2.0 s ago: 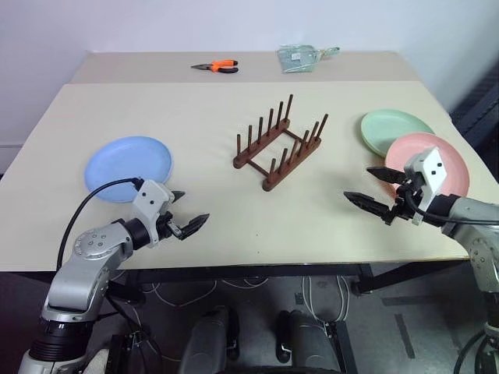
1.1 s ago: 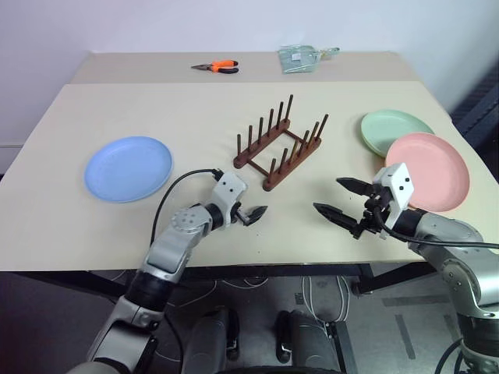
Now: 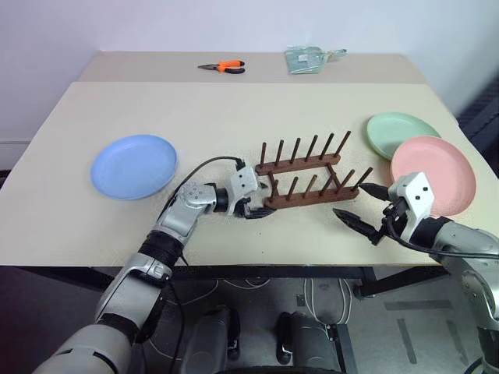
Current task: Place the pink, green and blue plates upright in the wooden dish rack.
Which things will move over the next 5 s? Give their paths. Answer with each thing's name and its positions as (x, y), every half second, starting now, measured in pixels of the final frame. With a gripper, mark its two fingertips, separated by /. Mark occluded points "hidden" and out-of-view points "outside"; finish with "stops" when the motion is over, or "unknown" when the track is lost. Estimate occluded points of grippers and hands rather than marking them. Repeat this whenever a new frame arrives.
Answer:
wooden dish rack: (309, 173) (303, 165) (304, 153) (301, 152) (300, 152) (304, 152) (305, 152) (305, 152) (297, 151) stops
pink plate: (434, 176) (422, 172) (425, 173) (424, 172) (436, 147) (373, 75) (354, 91) (356, 119) (345, 122) stops
green plate: (405, 138) (394, 137) (396, 138) (395, 136) (395, 136) (400, 137) (402, 138) (402, 138) (390, 132) (397, 133) (415, 131)
blue plate: (134, 167) (127, 171) (127, 171) (127, 171) (127, 171) (130, 170) (130, 170) (130, 170) (122, 174) stops
left gripper: (268, 186)/(277, 209) (252, 198)/(259, 204) (267, 185)/(276, 192) (265, 192)/(272, 201) (261, 188)/(268, 198) (257, 184)/(264, 193) (264, 192)/(271, 203) (262, 191)/(269, 201) (261, 194)/(268, 204) stops
right gripper: (359, 185)/(332, 209) (345, 203)/(341, 207) (346, 177)/(341, 182) (394, 184)/(384, 191) (411, 167)/(405, 173) (373, 77)/(369, 80) (361, 77)/(357, 79) (385, 67)/(377, 68) (410, 138)/(380, 154) (387, 148)/(379, 156) (405, 143)/(398, 153)

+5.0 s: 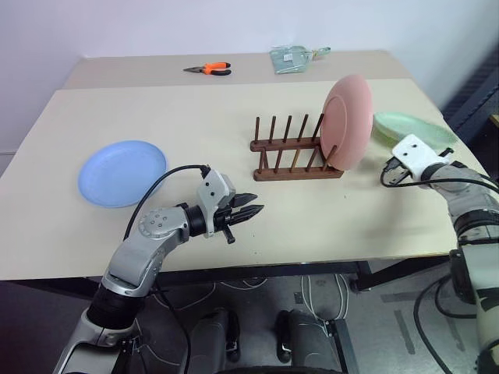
green plate: (415, 131) (419, 140) (417, 142) (444, 150) (454, 155) (454, 154) (453, 153) (457, 149) stops
left gripper: (258, 196)/(264, 205) (264, 197)/(270, 207) (261, 198)/(267, 208) (260, 198)/(266, 208) (258, 199)/(264, 209) (258, 201)/(264, 210) (257, 202)/(264, 211) (261, 200)/(267, 210) (262, 200)/(269, 209) (263, 202)/(269, 212) (268, 205)/(274, 215)
right gripper: (405, 143)/(398, 153) (404, 153)/(388, 169) (400, 150)/(389, 161) (414, 152)/(401, 161) (428, 152)/(418, 159) (430, 152)/(420, 159) (430, 152)/(421, 160) (435, 156)/(417, 173) (434, 158)/(414, 177) (428, 156)/(409, 175) (422, 156)/(402, 172)

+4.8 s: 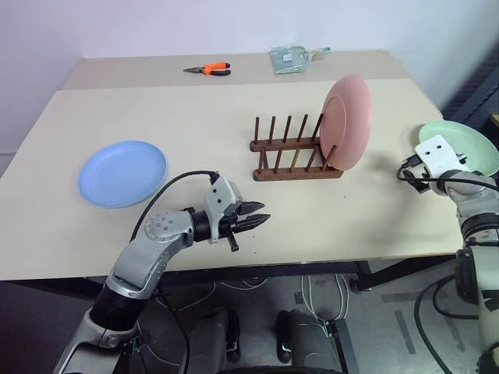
green plate: (460, 148) (460, 148) (460, 148) (460, 148) (451, 151) (443, 155) (448, 143) (368, 82) (319, 71) (315, 109) (311, 121)
left gripper: (265, 205)/(271, 215) (273, 204)/(279, 215) (275, 203)/(281, 213) (269, 198)/(274, 208) (268, 199)/(273, 209) (266, 200)/(272, 210) (263, 199)/(269, 210) (244, 191)/(250, 200) (234, 186)/(241, 195) (233, 187)/(244, 201) (110, 169)/(138, 166)
right gripper: (423, 155)/(404, 171) (420, 157)/(400, 172) (418, 155)/(398, 171) (419, 152)/(398, 168) (420, 152)/(405, 164) (421, 153)/(412, 161) (425, 143)/(421, 148) (365, 63)/(361, 65) (327, 44)/(318, 47) (330, 74)/(305, 80) (320, 50)/(288, 87)

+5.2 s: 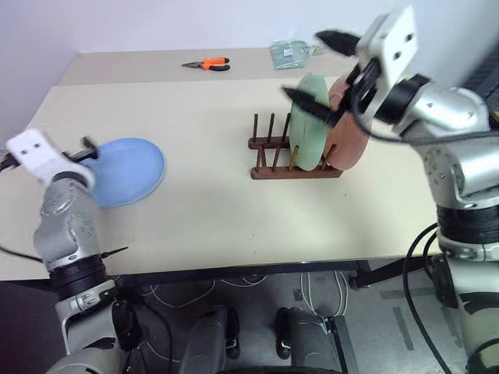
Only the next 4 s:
blue plate: (122, 174) (147, 144) (177, 111) (204, 86) (224, 51) (253, 61) (266, 100) (273, 122) (277, 123)
left gripper: (48, 160)/(84, 148) (80, 145)/(100, 141) (123, 114)/(129, 110) (136, 121)/(146, 119) (128, 148)/(149, 147) (163, 167)/(188, 177) (186, 172)/(207, 184) (183, 175)/(204, 187) (172, 177)/(193, 189)
right gripper: (314, 34)/(281, 87) (260, 95)/(246, 144) (232, 130)/(227, 177) (225, 111)/(222, 143) (230, 70)/(223, 82) (253, 64)/(245, 67) (269, 84)/(254, 93) (315, 109)/(290, 131) (367, 143)/(348, 171)

